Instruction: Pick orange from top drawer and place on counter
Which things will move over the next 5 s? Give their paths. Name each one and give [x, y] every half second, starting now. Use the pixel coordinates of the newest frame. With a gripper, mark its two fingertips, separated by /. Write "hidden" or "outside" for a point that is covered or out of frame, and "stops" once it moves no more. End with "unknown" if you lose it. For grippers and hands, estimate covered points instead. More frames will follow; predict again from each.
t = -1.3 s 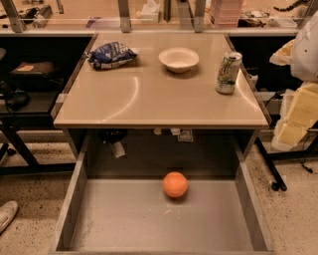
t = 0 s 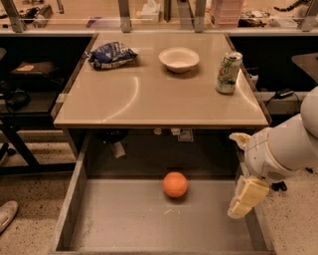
orange: [175, 185] [175, 185] [175, 185] [175, 185] [175, 185] [175, 185] [174, 187] [172, 189] [180, 191] [186, 185] [183, 157]
robot gripper: [231, 215]/[230, 136] [218, 214]/[220, 141] [204, 213]/[209, 147] [190, 215]/[197, 153] [176, 221]/[183, 160] [170, 218]/[179, 161] [167, 209]/[174, 167] [165, 202]/[170, 174] [172, 205]/[177, 176] [178, 200]/[182, 168] [175, 175]/[178, 140]

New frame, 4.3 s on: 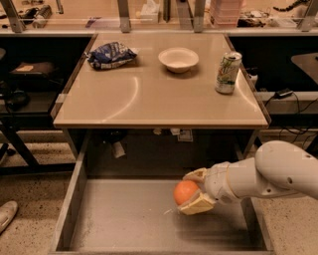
orange: [187, 194] [184, 166] [185, 162] [183, 149] [177, 117] [167, 84] [158, 70] [154, 71] [158, 81] stops
robot gripper: [179, 209]/[183, 178] [176, 183]/[179, 149] [177, 180]/[179, 145] [175, 166]/[177, 131] [169, 135]/[174, 97] [162, 102]/[164, 66] [153, 87]/[156, 53] [148, 85]/[153, 55] [150, 93]/[156, 68] [149, 93]/[156, 67] [150, 94]/[160, 64]

